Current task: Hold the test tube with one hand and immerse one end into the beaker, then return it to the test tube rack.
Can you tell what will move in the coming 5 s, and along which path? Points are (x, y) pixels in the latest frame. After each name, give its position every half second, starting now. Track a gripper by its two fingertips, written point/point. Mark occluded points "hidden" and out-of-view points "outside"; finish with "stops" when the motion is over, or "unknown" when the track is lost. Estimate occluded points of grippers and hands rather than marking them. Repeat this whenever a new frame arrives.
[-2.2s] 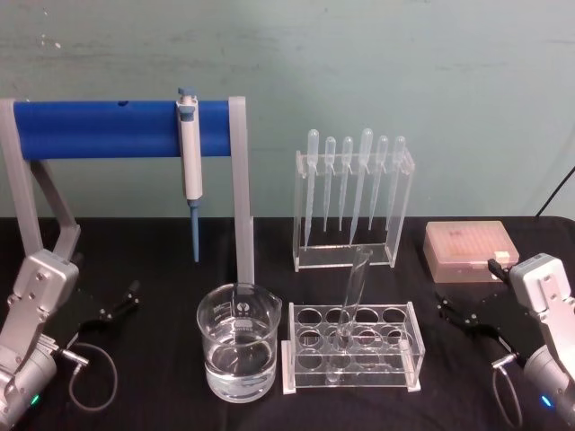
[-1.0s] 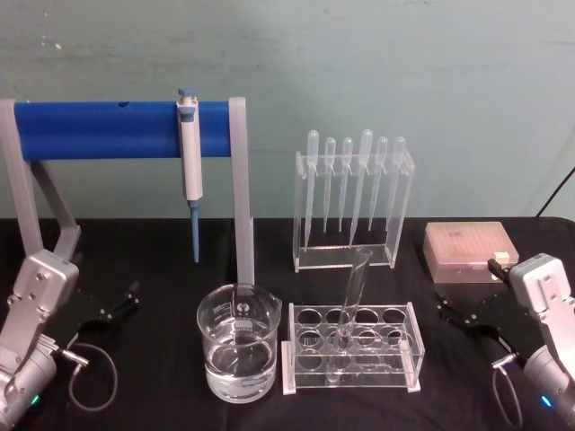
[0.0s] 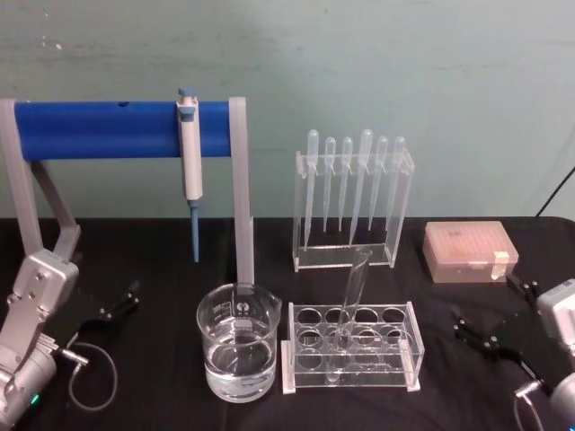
glass test tube: (349, 315) (349, 315) (349, 315) (349, 315) (349, 315) (349, 315) (348, 304) (347, 292) (348, 278) (350, 263) (350, 261)
robot's right gripper: (456, 312)/(509, 281) (436, 323)/(487, 295) (374, 300)/(419, 276) (340, 281)/(382, 265) (327, 280)/(365, 264) (332, 272)/(351, 264) (341, 270)/(351, 266) (335, 257)/(346, 251) (331, 234)/(342, 227) (334, 222)/(345, 214) (334, 222)/(345, 214)

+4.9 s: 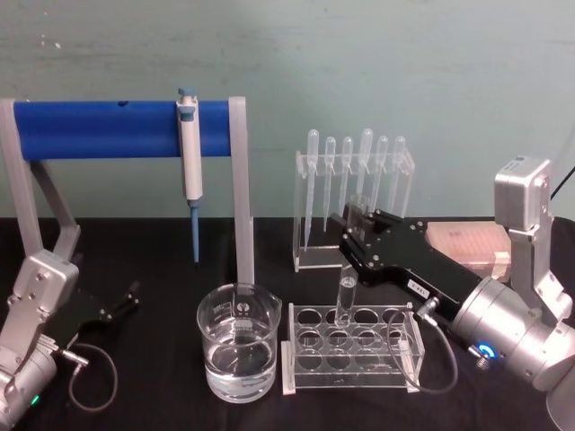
glass test tube: (350, 261) (350, 261) (345, 258) (318, 245) (279, 238) (253, 255) (237, 272) (236, 287) (235, 299) (235, 306) (235, 306)
robot's right gripper: (334, 222)/(345, 213) (334, 222)/(345, 214) (334, 223)/(345, 214) (301, 204)/(313, 194) (243, 192)/(254, 181) (212, 213)/(222, 202) (216, 237)/(226, 227) (216, 253)/(226, 244) (214, 264)/(224, 255) (213, 273)/(223, 264) (214, 273)/(224, 264)

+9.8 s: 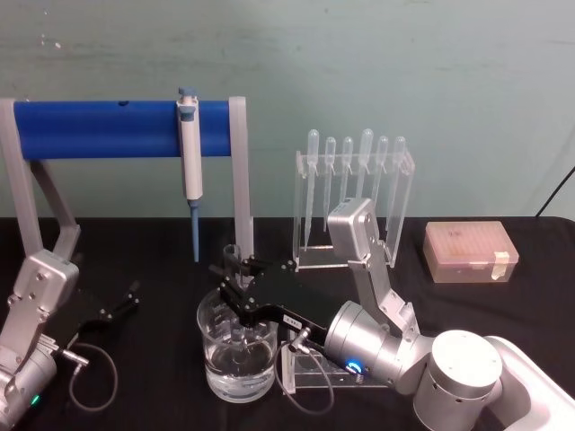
glass test tube: (235, 305) (235, 305) (235, 305) (235, 305) (235, 305) (235, 305) (235, 305) (235, 305) (234, 295) (236, 268) (254, 236)
robot's right gripper: (214, 272)/(224, 263) (214, 272)/(224, 263) (214, 272)/(224, 263) (214, 272)/(224, 263) (214, 272)/(224, 263) (214, 272)/(224, 263) (214, 272)/(224, 263) (214, 272)/(224, 263) (211, 264)/(221, 254) (211, 233)/(222, 223) (230, 196)/(241, 186)

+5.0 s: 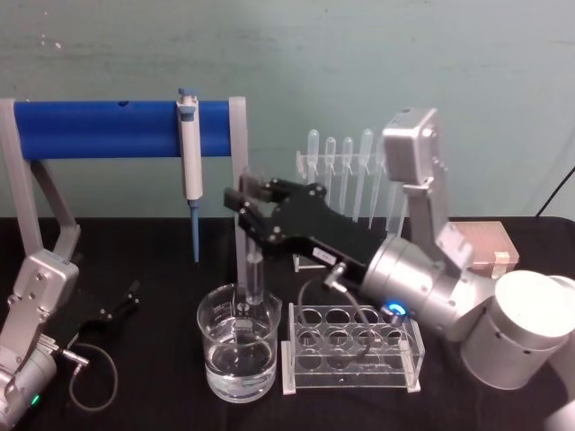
glass test tube: (254, 236) (303, 228) (340, 251) (350, 275) (348, 285) (341, 296) (338, 307) (338, 313) (346, 317) (355, 320) (355, 320)
robot's right gripper: (230, 196)/(241, 186) (282, 189)/(294, 180) (323, 213)/(335, 204) (332, 237)/(344, 229) (331, 246)/(342, 238) (324, 256)/(335, 248) (320, 271)/(331, 263) (322, 278)/(333, 270) (313, 281)/(340, 261) (328, 259)/(377, 225) (411, 234)/(469, 208)

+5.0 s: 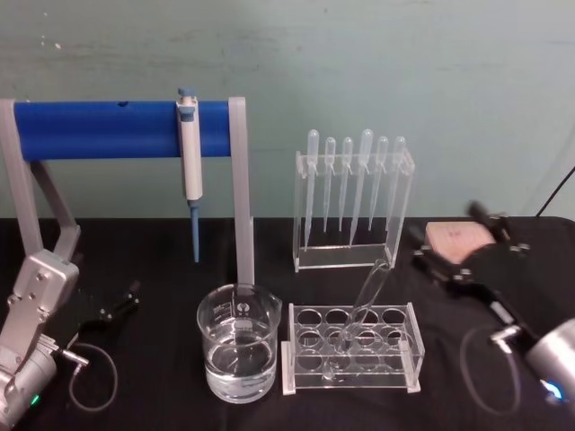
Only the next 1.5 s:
robot's right gripper: (411, 234)/(469, 208) (473, 272)/(534, 256) (439, 309)/(493, 293) (427, 318)/(478, 300)

